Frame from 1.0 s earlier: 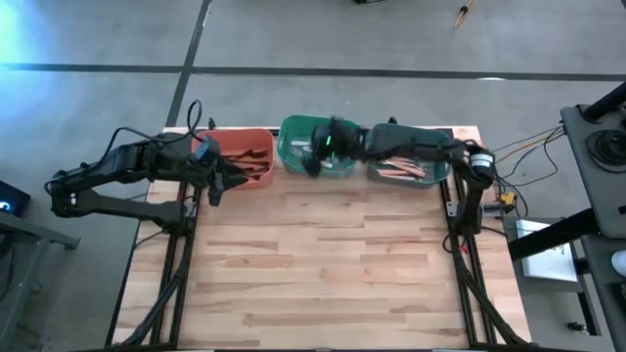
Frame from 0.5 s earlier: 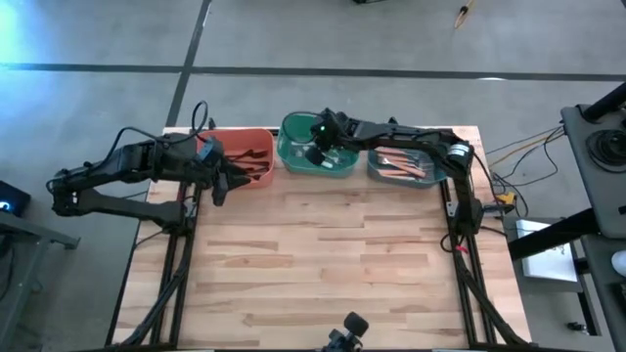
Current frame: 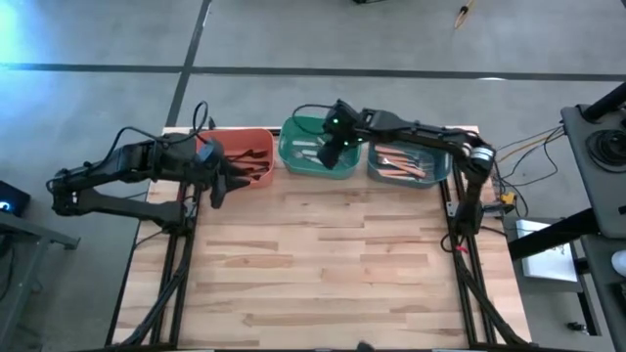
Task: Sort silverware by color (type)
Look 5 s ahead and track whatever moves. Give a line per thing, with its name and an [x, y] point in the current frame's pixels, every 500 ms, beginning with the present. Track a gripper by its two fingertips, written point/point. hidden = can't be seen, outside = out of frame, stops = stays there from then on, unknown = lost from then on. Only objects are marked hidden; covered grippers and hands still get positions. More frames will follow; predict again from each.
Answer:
robot's left gripper: [248, 173]/[251, 180] [249, 201]/[248, 210] [259, 204]/[258, 211] [261, 212]/[260, 217] [261, 209]/[262, 214] [262, 211]/[263, 216] [257, 204]/[258, 208] [248, 196]/[247, 200] [245, 194]/[244, 198] [248, 196]/[247, 200] [250, 197]/[250, 202]
robot's right gripper: [323, 150]/[328, 145] [346, 182]/[348, 175] [352, 202]/[354, 196] [356, 209]/[358, 205] [366, 210]/[368, 207] [369, 211]/[371, 208] [374, 199]/[376, 196] [383, 202]/[384, 199] [386, 206]/[387, 204] stops

